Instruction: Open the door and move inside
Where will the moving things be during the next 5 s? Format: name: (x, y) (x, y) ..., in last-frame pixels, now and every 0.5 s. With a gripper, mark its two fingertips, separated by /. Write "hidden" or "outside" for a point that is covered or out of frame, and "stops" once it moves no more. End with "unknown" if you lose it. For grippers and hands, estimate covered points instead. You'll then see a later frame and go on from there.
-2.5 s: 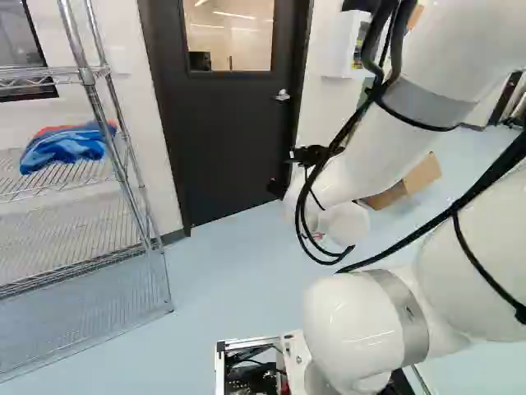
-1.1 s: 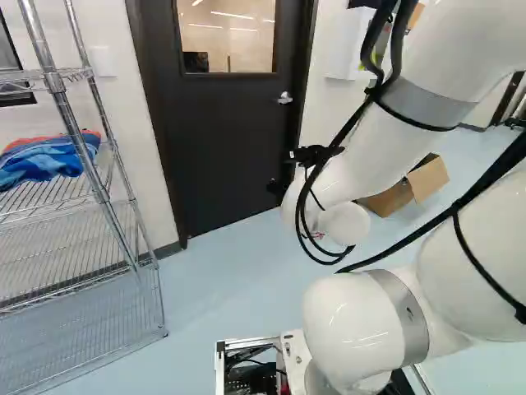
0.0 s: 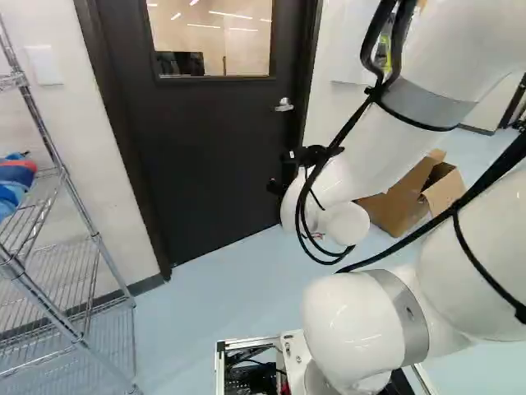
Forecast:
black door with window: (210, 117) (204, 122) (199, 128) (192, 134) stops
robot's right gripper: (272, 179)/(308, 177) (272, 179)/(308, 177) (272, 179)/(308, 177) (272, 179)/(308, 177) (271, 176)/(306, 174) (271, 166)/(305, 165) (270, 153)/(304, 152) (270, 141)/(303, 141) (269, 130)/(302, 130) (263, 121)/(296, 118) (259, 113)/(291, 108)

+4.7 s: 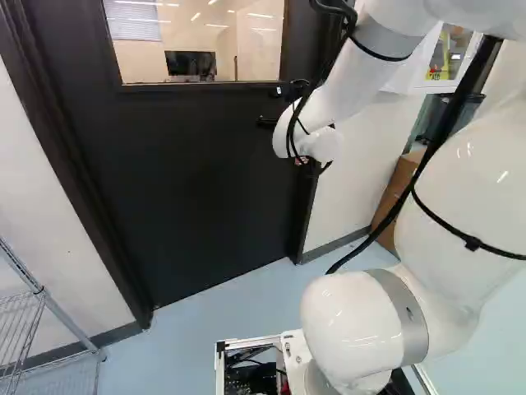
robot's right gripper: (260, 117)/(293, 112) (259, 113)/(291, 108) (258, 122)/(290, 117) (258, 131)/(289, 126) (258, 139)/(288, 134) (258, 148)/(287, 143) (260, 153)/(290, 148) (262, 147)/(294, 142) (263, 138)/(295, 133) (263, 128)/(296, 123) (264, 118)/(297, 113)

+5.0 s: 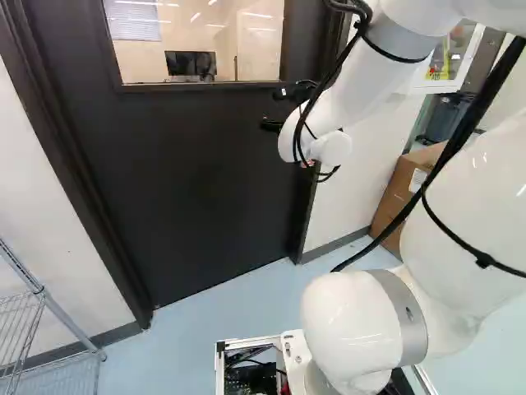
robot's right gripper: (264, 118)/(297, 113) (266, 109)/(299, 104) (265, 113)/(296, 108) (264, 121)/(295, 117) (264, 130)/(294, 125) (264, 138)/(293, 134) (264, 146)/(292, 142) (263, 148)/(291, 144) (263, 145)/(290, 142) (260, 141)/(287, 140) (253, 139)/(279, 137)

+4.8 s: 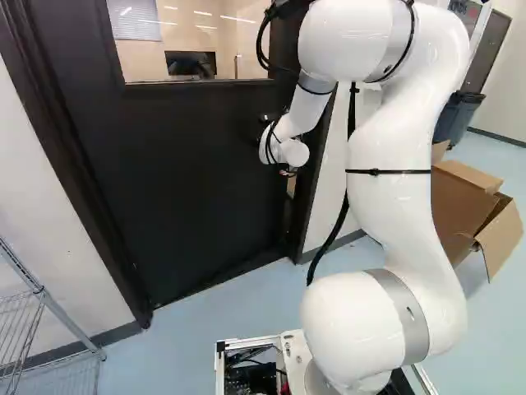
black door with window: (183, 132) (180, 131) (176, 130) (172, 128) stops
robot's right gripper: (256, 140)/(282, 138) (248, 137)/(274, 135) (242, 134)/(267, 132) (237, 131)/(261, 129) (234, 130)/(257, 127) (234, 132)/(258, 129) (237, 134)/(261, 132) (240, 138)/(266, 135) (245, 141)/(272, 138) (251, 145)/(279, 142) (258, 149)/(287, 146)

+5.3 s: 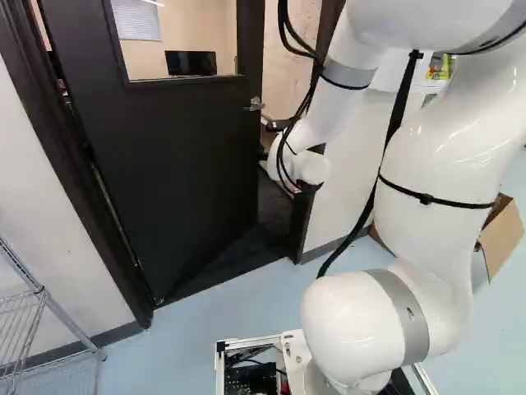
black door with window: (168, 127) (168, 127) (168, 127) (168, 127) (168, 127) (169, 127) (185, 127) (197, 128) (212, 130) (226, 132) (231, 137)
robot's right gripper: (261, 151)/(291, 149) (266, 156)/(297, 154) (271, 162)/(304, 160) (274, 166)/(309, 164) stops

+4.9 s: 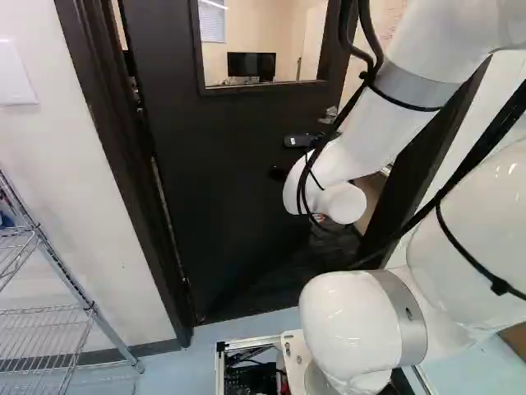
black door with window: (232, 136) (230, 140) (229, 144) (228, 145) (228, 145) (228, 145) (227, 144) (224, 143) (219, 142) (214, 141) (210, 140)
robot's right gripper: (274, 166)/(309, 164) (274, 166)/(309, 164) (274, 166)/(309, 164) (274, 166)/(309, 164) (273, 166)/(308, 164) (272, 164)/(307, 163) (269, 162)/(303, 163) (263, 161)/(297, 163) (256, 160)/(290, 161) (249, 158)/(282, 160) (240, 157)/(273, 159)

